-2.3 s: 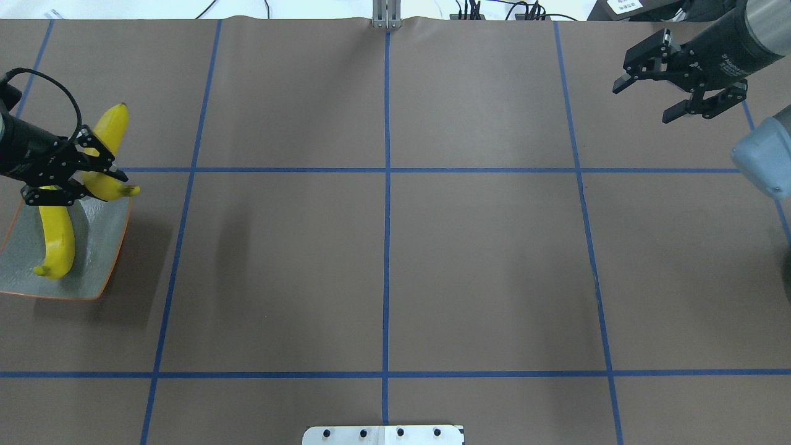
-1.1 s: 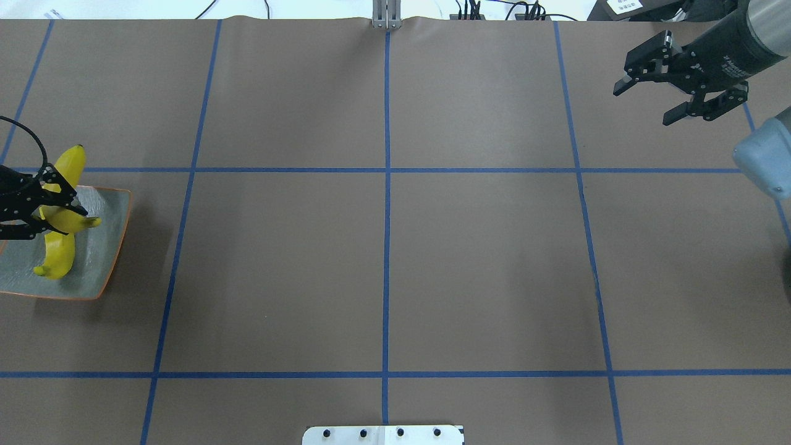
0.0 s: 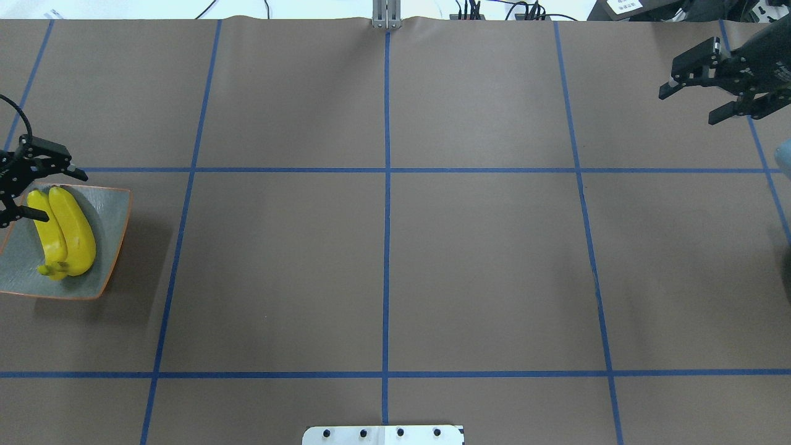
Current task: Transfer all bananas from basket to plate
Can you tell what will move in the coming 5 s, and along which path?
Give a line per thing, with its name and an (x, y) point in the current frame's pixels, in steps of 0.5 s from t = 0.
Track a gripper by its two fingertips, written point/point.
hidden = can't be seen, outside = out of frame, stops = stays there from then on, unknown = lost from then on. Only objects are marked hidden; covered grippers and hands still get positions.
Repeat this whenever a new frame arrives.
robot's left gripper: (48, 216)/(84, 179) (14, 161)/(62, 139) outside/(52, 134) outside/(34, 136) outside/(28, 134) stops
robot's right gripper: (660, 95)/(706, 118) (700, 119)/(750, 132) (732, 145)/(785, 149) (761, 153)/outside (790, 156)/outside outside outside outside outside outside outside

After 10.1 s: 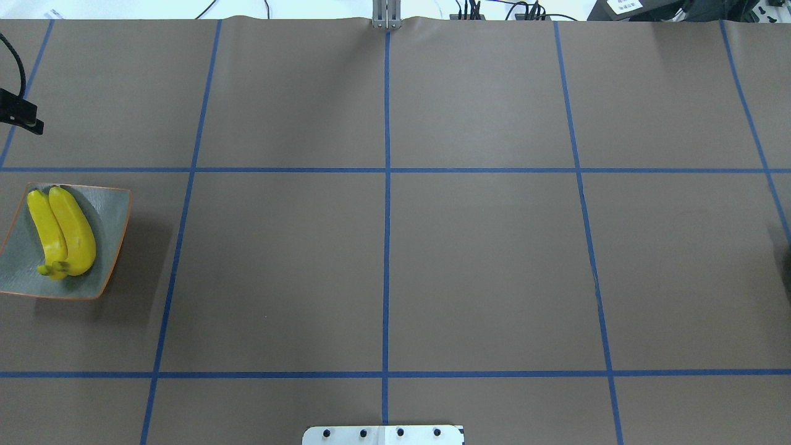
long yellow banana: hidden hidden hidden hidden hidden hidden hidden hidden (530, 154) (458, 191) (396, 222)
robot's left gripper: outside/(39, 129) outside/(39, 128) outside/(39, 128) outside/(39, 128) outside/(38, 130) outside/(39, 134) outside/(45, 129) (28, 118)/(80, 107) (76, 110)/(123, 93) (137, 130)/(180, 116) (190, 154)/(233, 129)
robot's right gripper: outside outside outside outside outside outside (710, 52)/(735, 58) (592, 83)/(616, 92) (519, 120)/(542, 127) (441, 151)/(465, 156) (380, 177)/(406, 183)

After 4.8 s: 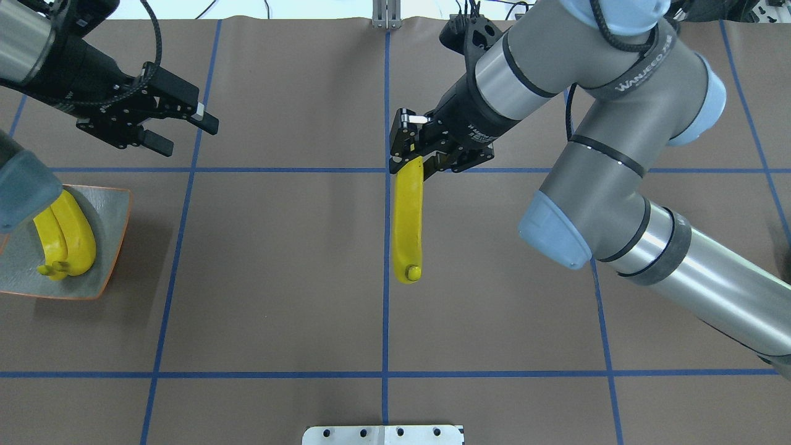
long yellow banana: (408, 216) (377, 231) (373, 232) (373, 232) (373, 232) (374, 232) (374, 232) (373, 235) (359, 230) (287, 212) (188, 193)
robot's left gripper: (173, 148)/(214, 129) (232, 172)/(275, 141) (283, 214)/(328, 186) (326, 252)/(373, 229) (340, 270)/(388, 248) (354, 280)/(401, 259) (371, 280)/(395, 269) (370, 284)/(394, 272) (362, 283)/(385, 272) (301, 261)/(322, 248) (183, 238)/(202, 221)
robot's right gripper: (396, 169)/(421, 175) (365, 184)/(391, 191) (362, 185)/(388, 192) (362, 185)/(388, 192) (362, 185)/(388, 192) (363, 185)/(389, 192) (365, 186)/(391, 193) (346, 171)/(400, 193) (365, 133)/(418, 162) (444, 87)/(489, 122) (481, 87)/(524, 121)

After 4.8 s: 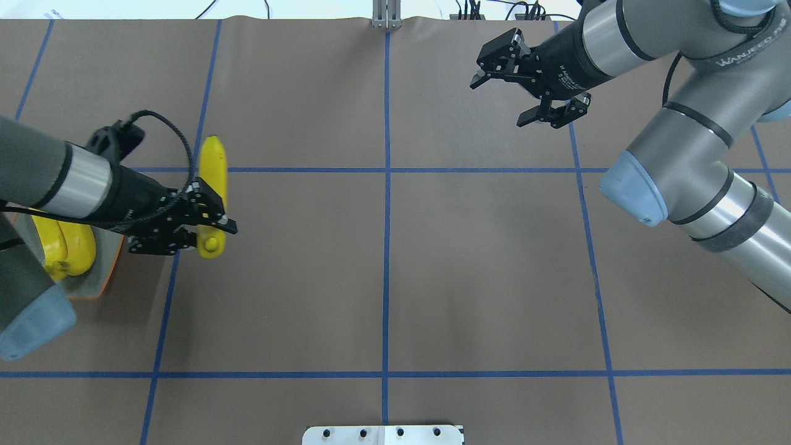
long yellow banana: (211, 195) (144, 187) (107, 185) (91, 186) (85, 193) (88, 221) stops
robot's left gripper: (221, 245)/(240, 230) (138, 233)/(156, 215) (115, 227)/(133, 210) (99, 226)/(117, 210) (94, 234)/(112, 218) (74, 244)/(109, 215) (64, 237)/(103, 204) (26, 197)/(71, 171) outside/(45, 140) outside/(51, 129) (6, 138)/(58, 124)
robot's right gripper: (473, 87)/(516, 121) (493, 85)/(535, 118) (499, 86)/(541, 118) (501, 89)/(543, 120) (502, 90)/(544, 120) (504, 91)/(545, 121) (525, 81)/(567, 110) (611, 87)/(657, 104) (732, 131)/(782, 132) outside outside

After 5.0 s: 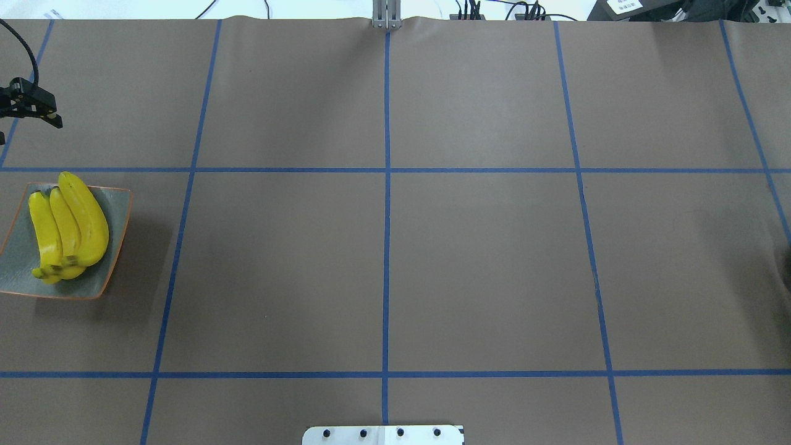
curved yellow banana: hidden hidden hidden hidden hidden hidden hidden hidden (782, 147) (668, 129) (550, 131)
robot's left gripper: (5, 138)/(58, 124) (13, 133)/(66, 119) (20, 126)/(72, 113) (22, 123)/(74, 110) (25, 121)/(76, 107) (25, 121)/(77, 107) (25, 121)/(77, 108) (25, 122)/(77, 108) (32, 124)/(84, 110) (63, 120)/(113, 107) (107, 121)/(155, 105)
robot's right gripper: outside outside outside outside outside outside outside outside outside (661, 117)/(679, 126) (530, 136)/(550, 146)

